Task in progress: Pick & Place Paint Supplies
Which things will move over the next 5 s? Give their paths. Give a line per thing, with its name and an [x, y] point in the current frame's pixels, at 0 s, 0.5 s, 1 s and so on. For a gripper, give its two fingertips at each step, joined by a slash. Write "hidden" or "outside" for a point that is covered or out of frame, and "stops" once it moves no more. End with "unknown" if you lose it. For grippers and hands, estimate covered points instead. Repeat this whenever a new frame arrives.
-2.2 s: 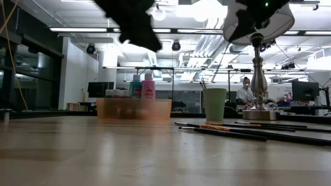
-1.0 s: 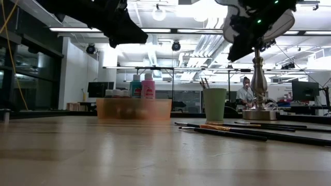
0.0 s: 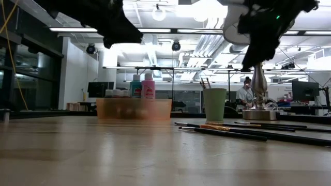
black paintbrush with silver ferrule: [270, 125] [270, 125] [270, 125] [269, 122] [260, 108] [251, 95] [241, 87] [230, 82] [219, 77] [216, 83] [215, 90]
robot's left gripper: [141, 40]/[143, 35] [125, 46]/[124, 41] [112, 45]/[109, 39] [110, 49]/[107, 43] [111, 44]/[107, 37] [111, 44]/[108, 37] [111, 45]/[108, 38] [111, 45]/[108, 38] [112, 43]/[108, 37] [99, 37]/[95, 31] [94, 40]/[88, 34]
robot's right gripper: [243, 66]/[244, 70] [232, 101]/[236, 102] [233, 124]/[236, 123] [234, 124]/[235, 123] [236, 124]/[236, 124] [228, 99]/[228, 99] [211, 39]/[211, 39] [208, 43]/[208, 43] [215, 56]/[215, 56] [212, 60]/[212, 60] [210, 66]/[210, 66]

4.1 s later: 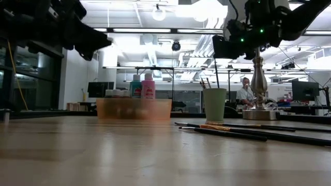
black paintbrush with silver ferrule: [217, 76] [216, 84] [214, 92] [214, 98] stops
robot's left gripper: [111, 39]/[108, 33] [96, 36]/[92, 30] [94, 40]/[88, 34] [93, 47]/[88, 41] [88, 64]/[83, 59] [83, 77]/[77, 73] [81, 79]/[76, 75] [82, 58]/[76, 53] [82, 50]/[76, 45] stops
robot's right gripper: [214, 56]/[214, 56] [211, 62]/[212, 62] [211, 68]/[211, 68] [209, 69]/[213, 70] [214, 68]/[220, 70] [217, 63]/[221, 67] [217, 52]/[220, 57] [221, 53]/[224, 58] [225, 46]/[227, 54] [232, 43]/[231, 53] [234, 37]/[232, 50]

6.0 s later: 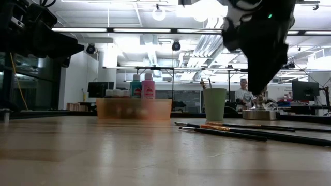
black paintbrush with gold ferrule: [288, 128] [288, 128] [288, 128] [288, 128] [288, 128] [288, 128] [288, 128] [288, 128] [287, 126] [276, 117] [238, 86]
robot's right gripper: [250, 92]/[255, 95] [247, 102]/[252, 102] [245, 109]/[250, 108] [244, 124]/[248, 121] [245, 124]/[248, 122] [244, 124]/[247, 122] [245, 130]/[247, 128] [247, 130]/[248, 129] [246, 130]/[247, 130] [239, 112]/[239, 112] [220, 71]/[220, 71]

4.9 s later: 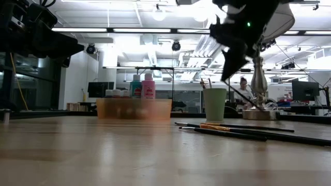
black paintbrush with gold ferrule: [243, 95] [220, 50] [214, 62] [216, 82] [214, 92] [212, 99] [212, 99] [212, 99] [212, 99] [212, 99] hidden
robot's right gripper: [223, 82]/[223, 82] [216, 26]/[216, 26] [211, 40]/[211, 40] [214, 62]/[214, 62] [211, 70]/[213, 70] [211, 69]/[217, 72] [214, 53]/[217, 61] [219, 49]/[221, 57] [212, 62]/[214, 68] [205, 93]/[209, 95] [201, 116]/[206, 115]

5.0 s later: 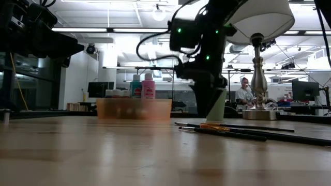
black paintbrush with copper ferrule: [240, 126] [240, 126] [240, 126] [240, 126] [240, 125] [238, 119] [234, 110] [237, 98] [248, 82] [254, 66] [258, 51]
robot's right gripper: [201, 116]/[206, 115] [200, 119]/[204, 118] [200, 126]/[205, 124] [202, 126]/[203, 125] [202, 126]/[202, 126] [201, 112]/[201, 112] [199, 102]/[199, 102] [204, 87]/[204, 87] [213, 62]/[213, 62] [229, 46]/[229, 46] [243, 20]/[243, 20]

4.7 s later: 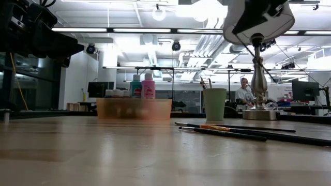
black paintbrush with copper ferrule: [255, 58] [259, 47] [247, 45] [224, 51] [212, 60] [214, 76] [213, 89] [212, 99] stops
robot's right gripper: [234, 33]/[234, 33] [250, 15]/[250, 15] [245, 18]/[245, 18] [218, 28]/[218, 28] [205, 34]/[205, 34] [209, 54]/[209, 54] [207, 61]/[211, 62] [209, 53]/[216, 55] [213, 51]/[217, 55] [226, 45]/[226, 52] [226, 54]/[227, 61]

